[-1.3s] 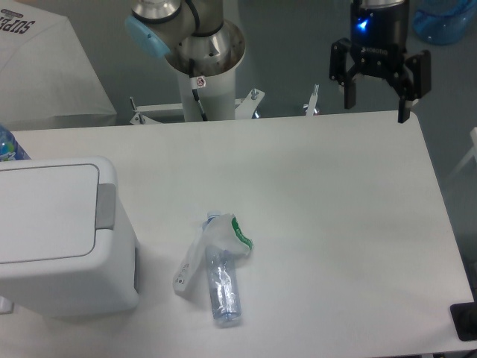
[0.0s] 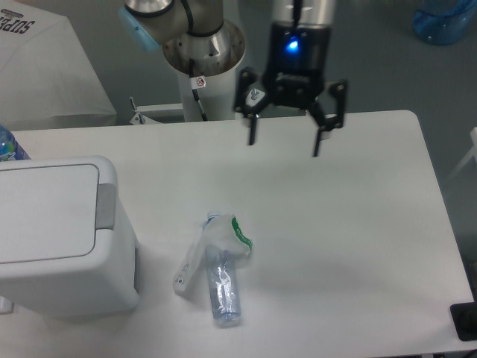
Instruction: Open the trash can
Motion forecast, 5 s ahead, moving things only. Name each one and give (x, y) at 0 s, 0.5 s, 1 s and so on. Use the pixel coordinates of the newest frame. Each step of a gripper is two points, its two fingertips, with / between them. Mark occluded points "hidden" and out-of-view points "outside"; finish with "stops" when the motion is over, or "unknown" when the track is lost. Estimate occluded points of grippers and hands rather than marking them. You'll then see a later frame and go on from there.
white trash can lid: (46, 213) (46, 213) (46, 213) (46, 213) (46, 213) (46, 213) (46, 213) (46, 213) (35, 203) hidden hidden
gripper: (315, 153)/(256, 143) (234, 186)/(176, 170) (184, 211)/(125, 194) (169, 221)/(112, 205) (166, 222)/(110, 206) (164, 224)/(108, 208) (164, 225)/(109, 209) (164, 226)/(109, 210) (164, 226)/(109, 210) (165, 228)/(110, 213) (167, 226)/(106, 209)

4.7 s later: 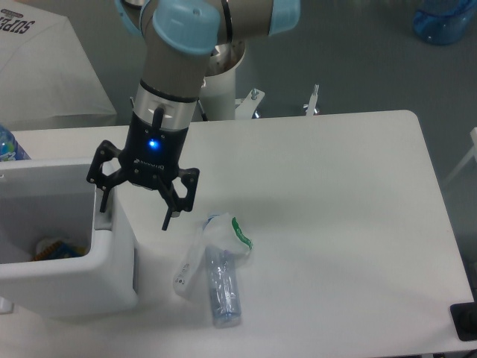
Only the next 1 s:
gripper: (164, 228)/(108, 211) (209, 223)/(143, 210) (279, 211)/(219, 203)

